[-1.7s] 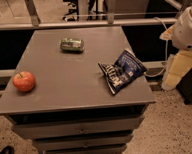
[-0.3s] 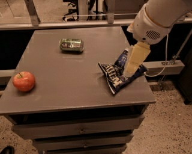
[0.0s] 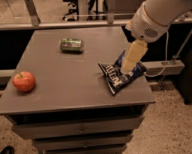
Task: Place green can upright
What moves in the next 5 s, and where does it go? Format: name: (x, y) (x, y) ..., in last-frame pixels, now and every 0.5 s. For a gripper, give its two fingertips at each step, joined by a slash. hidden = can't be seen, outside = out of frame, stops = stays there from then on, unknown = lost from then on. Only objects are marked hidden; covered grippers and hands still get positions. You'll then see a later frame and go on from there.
green can: (72, 45) (72, 45) (72, 45) (72, 45) (72, 45) (72, 45) (72, 45) (72, 45) (72, 44) (72, 44) (70, 40)
robot gripper: (125, 72)/(129, 47) (101, 58)/(106, 41) (82, 51)/(87, 37) (68, 47)/(74, 35) (63, 47)/(68, 35) (61, 48)/(66, 36) (63, 51)/(67, 38) (65, 53)/(68, 39) (66, 52)/(69, 40) (67, 51)/(69, 40) (65, 47)/(68, 37)

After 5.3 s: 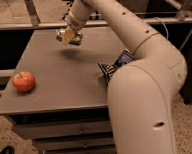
green can: (69, 37) (77, 34) (84, 30) (91, 28) (96, 29) (100, 30) (106, 34) (111, 36) (114, 37) (116, 39) (119, 40)
robot gripper: (64, 44)/(68, 35) (71, 39)/(75, 29) (78, 35)/(83, 24) (84, 32)/(89, 21) (90, 32)/(95, 22) (94, 34)/(99, 24) (100, 36)/(106, 28) (106, 38)/(111, 30) (110, 39)/(114, 32) (112, 40)/(117, 33) (115, 41)/(119, 35)

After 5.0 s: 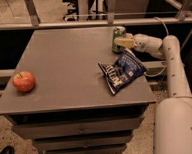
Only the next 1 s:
blue chip bag: (123, 72) (125, 73) (127, 74)
robot gripper: (115, 41)/(119, 35) (123, 44)/(126, 34) (132, 48)/(132, 32)

